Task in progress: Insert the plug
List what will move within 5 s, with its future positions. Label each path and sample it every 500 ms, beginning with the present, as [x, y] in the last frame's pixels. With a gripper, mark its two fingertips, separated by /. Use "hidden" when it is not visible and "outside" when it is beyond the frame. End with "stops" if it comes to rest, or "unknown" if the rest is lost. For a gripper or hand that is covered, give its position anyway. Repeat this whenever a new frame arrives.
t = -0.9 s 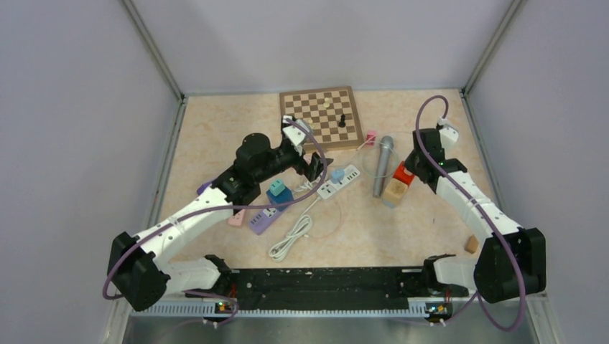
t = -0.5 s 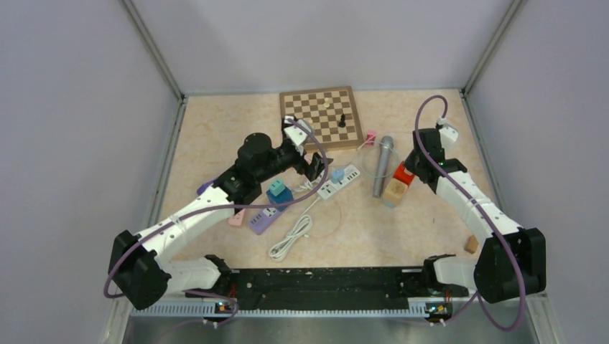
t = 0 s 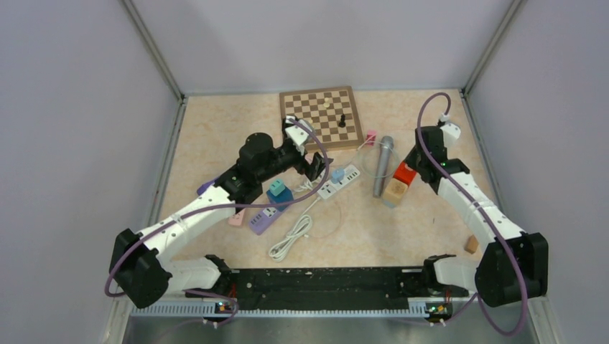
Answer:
robot's right gripper: [412, 157]/[418, 160] [412, 158]/[418, 161] [412, 158]/[418, 162] [410, 158]/[416, 161] [412, 160]/[418, 163] [410, 160]/[417, 163] [410, 161]/[416, 164] [409, 162]/[415, 166] [409, 165]/[415, 168] [408, 168]/[414, 172] [400, 164]/[412, 171]

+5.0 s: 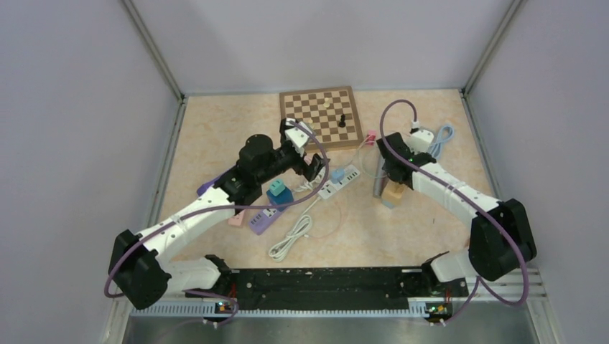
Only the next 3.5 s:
robot's left gripper: [309, 136]/[329, 158] [305, 138]/[326, 160] [304, 139]/[325, 161] [304, 139]/[324, 162] [299, 143]/[320, 164] [294, 140]/[316, 160] [254, 136]/[284, 146] [179, 142]/[215, 133]
robot's right gripper: [397, 165]/[413, 173] [399, 169]/[413, 173] [403, 170]/[414, 174] [405, 167]/[412, 170] [405, 171]/[412, 174] [397, 167]/[420, 176] [423, 151]/[450, 166] [470, 125]/[500, 142]

